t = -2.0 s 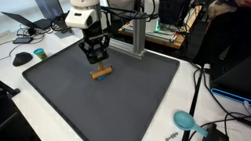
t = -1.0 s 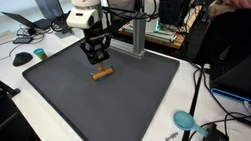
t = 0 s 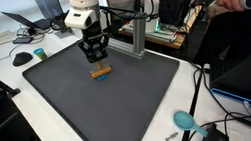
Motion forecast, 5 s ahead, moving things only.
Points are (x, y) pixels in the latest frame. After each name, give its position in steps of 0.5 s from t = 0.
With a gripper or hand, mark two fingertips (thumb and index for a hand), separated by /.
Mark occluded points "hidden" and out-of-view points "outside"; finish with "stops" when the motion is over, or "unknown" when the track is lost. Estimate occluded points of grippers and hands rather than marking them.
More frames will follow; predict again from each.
human hand: (223, 5)/(216, 4) (225, 6)/(218, 4) (226, 6)/(220, 5) (227, 6)/(221, 5) (226, 6)/(220, 4) (230, 5)/(225, 4) outside outside outside outside outside
gripper: (94, 58)/(102, 55) (93, 57)/(101, 54) (93, 56)/(101, 53) (94, 57)/(101, 54) (94, 57)/(102, 54) (95, 57)/(102, 54) (96, 58)/(103, 54) (99, 59)/(106, 56) (99, 60)/(107, 56) (99, 60)/(108, 56) (91, 49)/(101, 47)

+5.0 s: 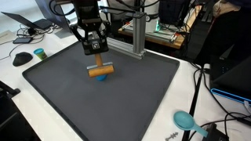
wooden dough roller: (100, 68) (90, 53) (97, 51) (102, 51) (101, 55) (98, 64) (97, 69) (96, 71) (96, 73) stops
gripper: (91, 49)/(101, 47) (80, 27)/(92, 29) (89, 28)/(97, 31) (95, 27)/(101, 30) (94, 32)/(99, 36) (91, 42)/(92, 46) (92, 47)/(93, 52) (92, 51)/(93, 55) (91, 53)/(91, 58) stops

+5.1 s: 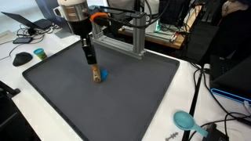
wooden dough roller: (96, 74) (97, 74) (100, 73) (103, 72) (107, 72) (111, 70) (110, 68) (104, 70) (98, 72) (95, 73) (95, 73)
gripper: (91, 54)/(92, 59) (91, 54)/(92, 59) (92, 53)/(93, 58) (94, 53)/(95, 58) (100, 54)/(101, 59) (101, 53)/(103, 58) (101, 46)/(103, 51) (94, 47)/(94, 52) (91, 53)/(91, 58) stops

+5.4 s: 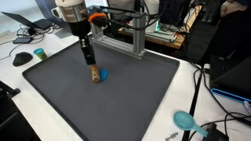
wooden dough roller: (95, 74) (96, 73) (97, 73) (98, 73) (99, 73) (102, 72) (107, 71) (111, 71) (109, 69) (102, 70) (100, 71)
gripper: (90, 54)/(91, 59) (90, 54)/(91, 59) (90, 54)/(91, 59) (91, 53)/(92, 59) (92, 53)/(93, 58) (94, 53)/(95, 58) (99, 54)/(101, 59) (101, 53)/(103, 58) (102, 48)/(104, 53) (94, 50)/(95, 55) (91, 53)/(92, 58)

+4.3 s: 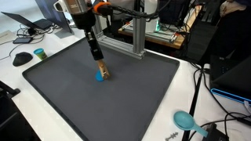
wooden dough roller: (103, 70) (101, 71) (98, 72) (97, 73) (97, 73) (97, 73) (98, 73) (99, 73) (100, 73) (101, 72) (103, 72)
gripper: (96, 49)/(97, 54) (92, 52)/(93, 57) (90, 53)/(91, 58) (90, 53)/(91, 59) (91, 54)/(92, 59) (91, 54)/(92, 59) (91, 53)/(92, 59) (92, 53)/(93, 58) (92, 53)/(94, 58) (94, 53)/(95, 58) (95, 53)/(97, 58)

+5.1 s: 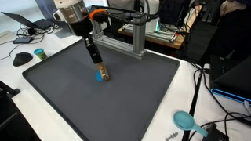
wooden dough roller: (103, 72) (110, 71) (111, 71) (110, 69) (103, 69) (96, 70) (95, 72) (96, 73) (97, 73) (98, 72) (100, 72)
gripper: (95, 53)/(97, 58) (100, 53)/(102, 58) (101, 53)/(103, 58) (103, 50)/(105, 55) (95, 48)/(96, 52) (89, 50)/(90, 54) (88, 52)/(89, 57) (89, 53)/(90, 58) (91, 53)/(92, 58) (92, 53)/(93, 57) (93, 52)/(94, 57)

